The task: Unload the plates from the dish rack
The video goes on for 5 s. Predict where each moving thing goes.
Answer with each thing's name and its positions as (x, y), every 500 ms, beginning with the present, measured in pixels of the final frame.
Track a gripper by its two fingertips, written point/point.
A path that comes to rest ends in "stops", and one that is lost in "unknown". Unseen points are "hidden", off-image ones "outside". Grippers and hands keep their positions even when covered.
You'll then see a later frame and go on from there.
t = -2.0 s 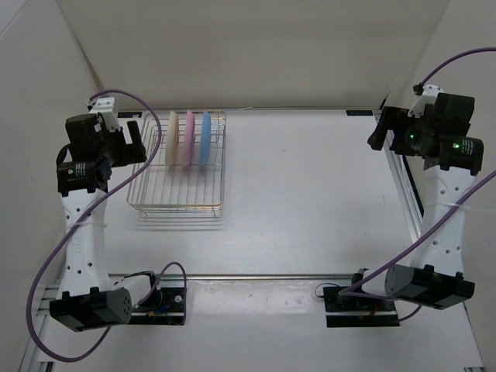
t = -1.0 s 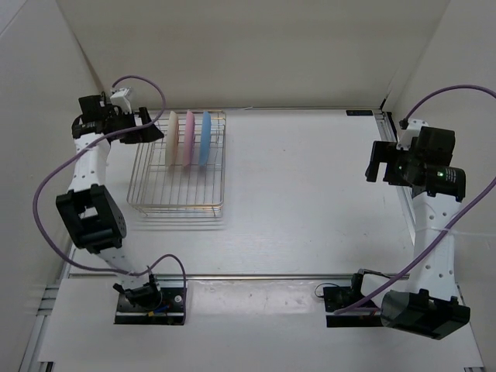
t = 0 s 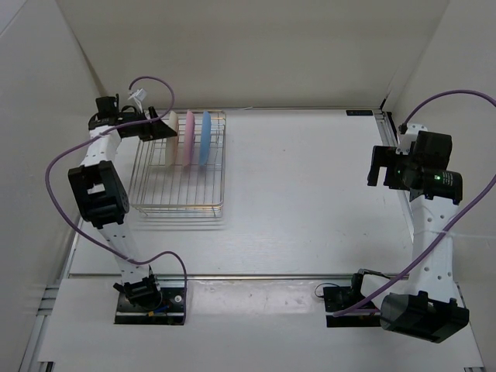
cream plate: (172, 139) (172, 139) (171, 138) (171, 136) (168, 129) (166, 110) (196, 106) (264, 164) (278, 161) (302, 161) (306, 161)
robot's left gripper: (168, 135)/(177, 134) (170, 134)/(176, 133) (170, 129)/(171, 129) (171, 129)/(171, 129) (168, 125)/(168, 124) (162, 105)/(162, 105) (207, 106)/(208, 106) (266, 195)/(266, 195) (282, 196)/(282, 196) (300, 195)/(300, 196) (306, 194)/(306, 195)
robot's right gripper: (370, 177)/(402, 180) (370, 178)/(402, 180) (368, 181)/(400, 184) (368, 181)/(400, 184) (367, 184)/(398, 187) (367, 184)/(398, 186) (368, 153)/(401, 151) (360, 135)/(389, 135) (346, 140)/(367, 139) (326, 145)/(341, 140) (326, 153)/(334, 150)

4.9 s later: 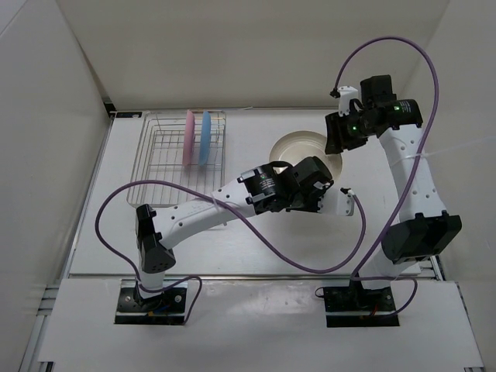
cream plate: (306, 160) (306, 163) (305, 164) (307, 164) (311, 163) (313, 152) (309, 157) stops
robot's left gripper: (304, 195)/(304, 195) (305, 195)/(305, 196) (302, 195)/(302, 196) (302, 181)/(302, 197) (303, 168)/(305, 197) (268, 128)/(282, 157) (183, 105)/(208, 121) (182, 118)/(207, 133) (173, 118)/(199, 129) (144, 122)/(168, 126) (162, 141)/(175, 140)
robot's right gripper: (326, 152)/(338, 148) (331, 151)/(332, 151) (331, 151)/(331, 151) (333, 151)/(333, 151) (337, 150)/(337, 150) (341, 143)/(341, 143) (334, 153)/(334, 153) (333, 154)/(338, 155) (327, 155)/(348, 156) (344, 130)/(368, 130) (345, 141)/(370, 139)

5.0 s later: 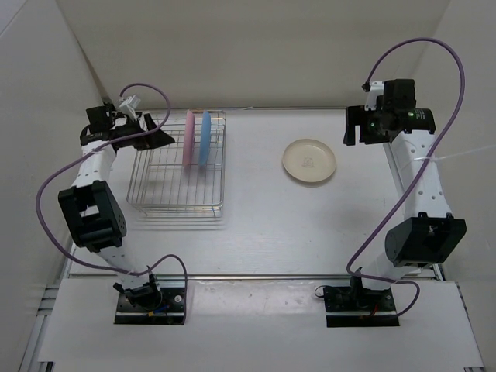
pink plate: (188, 139) (188, 139) (188, 139) (188, 139) (188, 139) (186, 134) (174, 109) (236, 137) (272, 154) (284, 155) (287, 156)
robot's left gripper: (162, 141)/(175, 140) (178, 132)/(189, 133) (182, 136)/(188, 135) (186, 134)/(189, 134) (188, 134)/(189, 134) (186, 131)/(186, 131) (179, 109)/(179, 109) (245, 145)/(245, 145) (274, 191)/(274, 191) (287, 187)/(287, 187) (290, 189)/(290, 189)
robot's right gripper: (345, 141)/(370, 139) (344, 147)/(369, 145) (344, 149)/(369, 147) (344, 150)/(369, 148) (344, 151)/(369, 148) (344, 153)/(368, 150) (343, 152)/(367, 150) (344, 128)/(369, 125) (321, 135)/(339, 128) (312, 153)/(326, 147) (314, 153)/(316, 152)

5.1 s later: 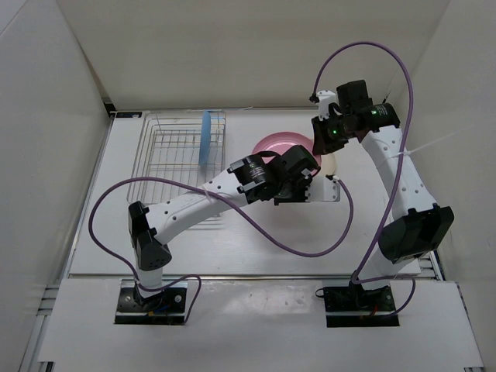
pink plate: (287, 157) (290, 160) (296, 160) (308, 143) (314, 148) (313, 151) (310, 152) (309, 155) stops
robot's left gripper: (290, 190)/(290, 190) (295, 181)/(295, 190) (288, 159)/(292, 182) (211, 107)/(230, 125) (150, 115)/(177, 127) (144, 119)/(172, 130) (146, 122)/(174, 133) (148, 122)/(175, 134) (149, 123)/(176, 135) (158, 133)/(183, 142) (176, 137)/(191, 139)
robot's right gripper: (314, 152)/(316, 152) (316, 153)/(317, 152) (326, 150)/(326, 150) (335, 132)/(335, 132) (340, 140)/(340, 140) (339, 144)/(339, 144) (335, 144)/(335, 144) (335, 145)/(336, 145) (330, 146)/(341, 147) (331, 126)/(350, 125) (335, 148)/(357, 142)

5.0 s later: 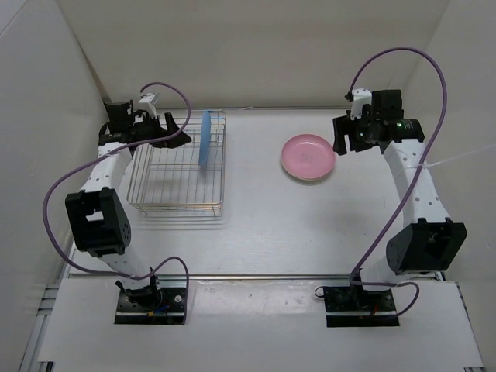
blue plate: (205, 139) (205, 139) (205, 139) (205, 138) (205, 124) (249, 161) (266, 180) (286, 177) (287, 178) (290, 174) (297, 169)
robot's left gripper: (176, 137)/(191, 139) (189, 134)/(200, 135) (204, 140)/(206, 140) (206, 138)/(206, 138) (204, 119)/(204, 119) (256, 185)/(256, 186) (267, 212)/(267, 212) (280, 209)/(280, 209) (282, 207)/(282, 207) (285, 186)/(285, 203) (286, 173)/(288, 198)
robot's right gripper: (335, 148)/(357, 142) (339, 152)/(361, 146) (340, 154)/(362, 148) (340, 155)/(362, 149) (342, 155)/(365, 150) (338, 128)/(356, 127) (308, 157)/(324, 149) (310, 171)/(316, 167) (313, 165)/(313, 165) (316, 162)/(316, 162) (324, 157)/(324, 157)

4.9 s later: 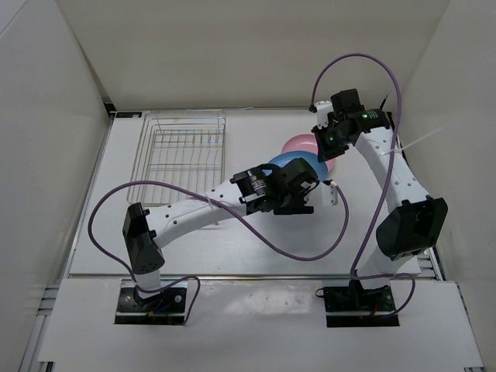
blue plate: (295, 172) (303, 158) (310, 147) (309, 146) (308, 148) (308, 153) stops
robot's left gripper: (286, 177)/(287, 200) (280, 160)/(286, 189) (162, 111)/(189, 128) (140, 132)/(168, 145) (142, 136)/(170, 150) (145, 137)/(172, 150) (148, 139)/(174, 153) (132, 145)/(161, 153) (120, 165)/(148, 161) (109, 167)/(137, 161) (107, 168)/(135, 161)
robot's right gripper: (320, 159)/(320, 159) (328, 144)/(328, 144) (339, 136)/(339, 136) (336, 138)/(336, 138) (334, 139)/(334, 139) (334, 146)/(334, 146) (326, 146)/(341, 146) (335, 131)/(359, 132) (382, 148)/(415, 153) (385, 167)/(419, 174) (383, 171)/(416, 180)

